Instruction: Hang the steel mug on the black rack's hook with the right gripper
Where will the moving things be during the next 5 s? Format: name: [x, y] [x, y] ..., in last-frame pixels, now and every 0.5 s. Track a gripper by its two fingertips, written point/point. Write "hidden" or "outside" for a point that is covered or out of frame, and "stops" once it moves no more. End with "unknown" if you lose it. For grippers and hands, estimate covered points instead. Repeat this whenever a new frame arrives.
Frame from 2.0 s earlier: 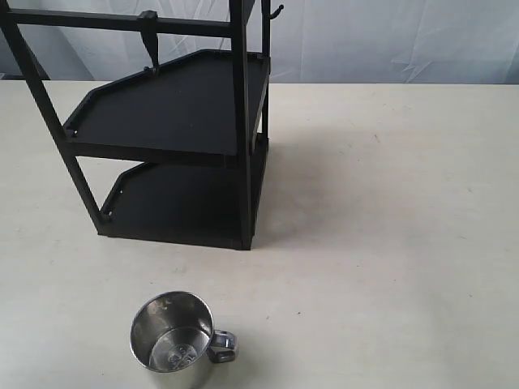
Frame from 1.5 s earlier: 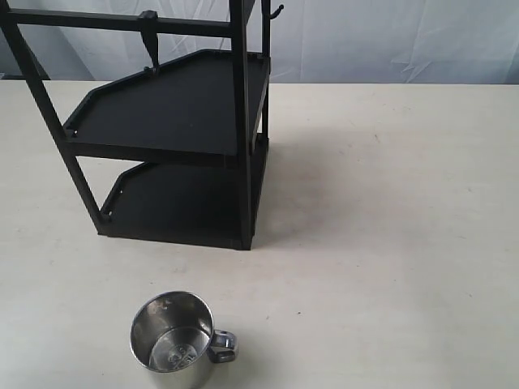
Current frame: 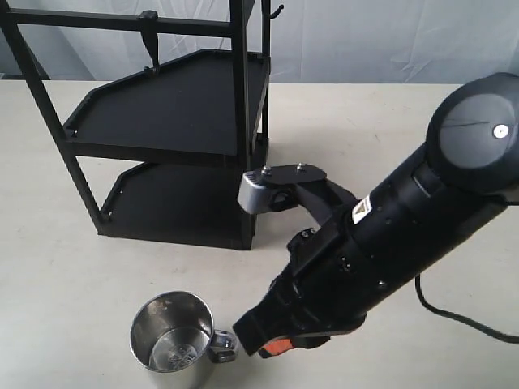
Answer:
steel mug: [177, 342] [177, 342] [176, 341] [176, 342] [176, 342] [176, 342] [177, 342] [180, 341] [180, 341] [181, 337] [170, 306]
robot's right gripper: [264, 344]/[264, 344] [241, 387]/[241, 387] [228, 362]/[228, 362] [224, 320]/[224, 320] [202, 331]/[239, 315] [150, 353]/[182, 314] [135, 366]/[164, 320] [113, 361]/[153, 326] [124, 362]/[163, 330] [127, 382]/[165, 347] [143, 366]/[149, 360]

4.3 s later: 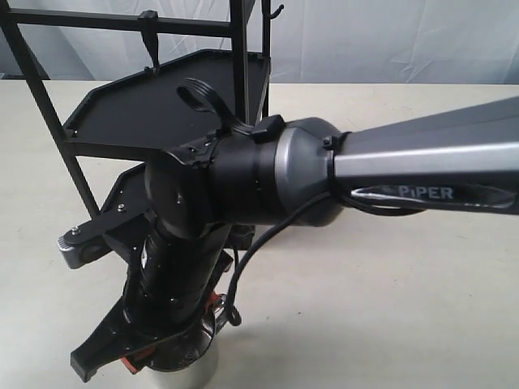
steel mug: [180, 341] [182, 331] [151, 268] [121, 204] [81, 155] [59, 151] [69, 159] [75, 143] [84, 131] [96, 128] [107, 126]
robot's right gripper: [127, 368]/[166, 335] [143, 372]/[153, 362] [121, 358]/[124, 355] [91, 221]/[94, 218] [67, 222]/[71, 216] [37, 229]/[39, 223] [51, 242]/[52, 236] [61, 213]/[62, 208] [91, 203]/[92, 198] [116, 204]/[116, 200] [115, 178]/[116, 174]

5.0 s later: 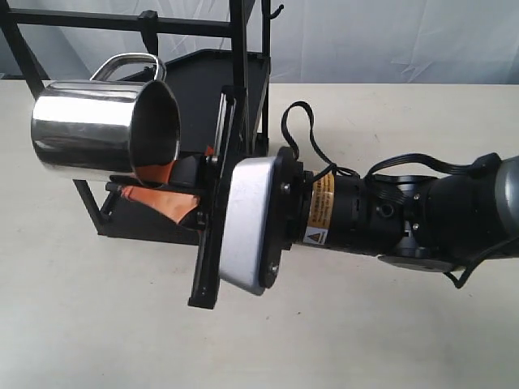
steel mug: [107, 126] [131, 118] [132, 124] [132, 129] [130, 126] [130, 125] [136, 128] [143, 131] [149, 133] [155, 133] [161, 128]
robot's right gripper: [115, 178]/[116, 174] [140, 166]/[140, 162] [141, 172]/[142, 168] [140, 176]/[141, 173] [139, 174]/[140, 170] [138, 172]/[139, 168] [138, 171]/[139, 168] [138, 171]/[139, 167] [145, 190]/[153, 163] [146, 190]/[154, 162] [148, 186]/[169, 129]

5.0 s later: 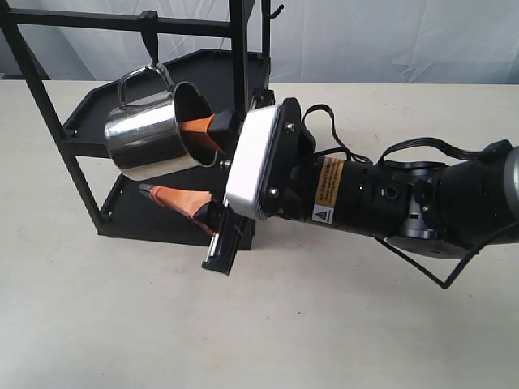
robot's right gripper: [148, 186]/[169, 129] [157, 180]/[178, 123] [177, 168]/[198, 112] [217, 166]/[238, 109] [336, 117]/[345, 104] [404, 90]/[404, 90] [488, 75]/[488, 75] outside outside outside outside

